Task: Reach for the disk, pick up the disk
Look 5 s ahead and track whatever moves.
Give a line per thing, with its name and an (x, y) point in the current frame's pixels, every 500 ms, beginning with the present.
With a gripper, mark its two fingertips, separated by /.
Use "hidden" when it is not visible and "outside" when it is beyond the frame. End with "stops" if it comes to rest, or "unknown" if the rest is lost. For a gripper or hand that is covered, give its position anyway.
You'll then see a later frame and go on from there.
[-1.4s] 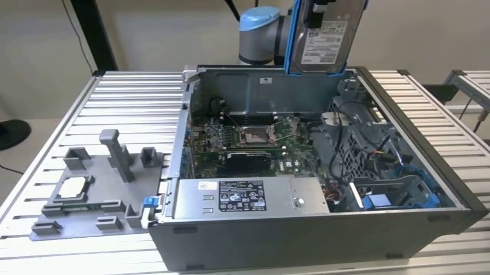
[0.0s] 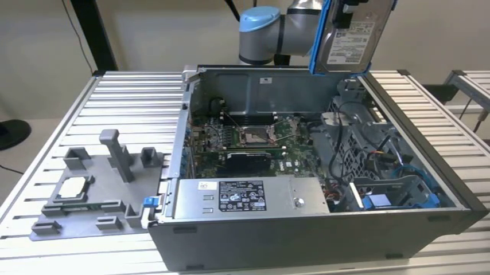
hard disk in blue caddy: (351, 32) (353, 32) (354, 32) (356, 33) (357, 33) (359, 35) (361, 36) (363, 37) (366, 39) stops
robot gripper: (341, 27)/(339, 25) (343, 28)/(341, 26) (344, 28)/(342, 26) (346, 29)/(343, 26) (347, 29)/(345, 27) (349, 31)/(346, 29) (351, 32)/(348, 30) (352, 34)/(350, 32) (354, 36)/(351, 33) stops

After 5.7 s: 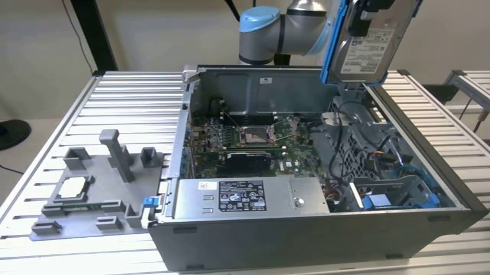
hard disk in blue caddy: (370, 39) (372, 40) (374, 41) (377, 42) (382, 43) (386, 44) (391, 46) (395, 48) (398, 50) (401, 53) (404, 56)
robot gripper: (358, 36)/(354, 34) (360, 37)/(357, 34) (362, 38)/(359, 35) (366, 39)/(362, 36) (370, 40)/(367, 38) (374, 42)/(371, 39) (378, 44)/(374, 41) (382, 46)/(378, 43) (385, 50)/(381, 46) (388, 53)/(383, 50) (391, 56)/(386, 53)

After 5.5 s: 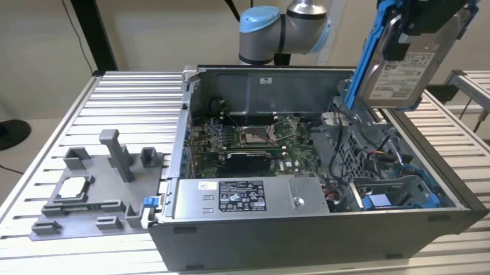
hard disk in blue caddy: (407, 59) (411, 63) (414, 67) (418, 71) (421, 75) (425, 80) (428, 84) (431, 89) (433, 91) stops
robot gripper: (394, 60)/(389, 56) (397, 64)/(392, 60) (400, 69)/(395, 64) (403, 73)/(398, 69) (407, 78)/(402, 74) (411, 83)/(405, 78) (415, 88)/(409, 83) (419, 93)/(413, 88) (421, 96)/(415, 91) stops

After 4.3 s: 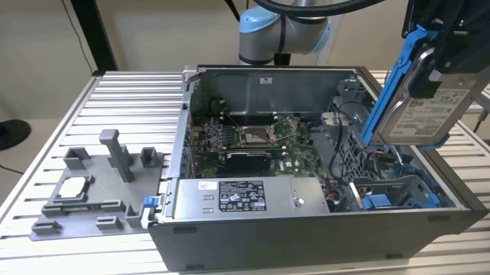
hard disk in blue caddy: (434, 92) (434, 92) (434, 93) (435, 94) (435, 96) (435, 98) (439, 100) (444, 103) (450, 106) (453, 108) (456, 109)
robot gripper: (422, 98)/(416, 92) (422, 98)/(416, 92) (422, 98)/(416, 93) (423, 100)/(416, 95) (422, 102)/(416, 97) (422, 104)/(416, 98) (426, 107)/(420, 101) (431, 110)/(425, 104) (437, 113)/(430, 107) (440, 115)/(433, 109) (443, 117)/(436, 111)

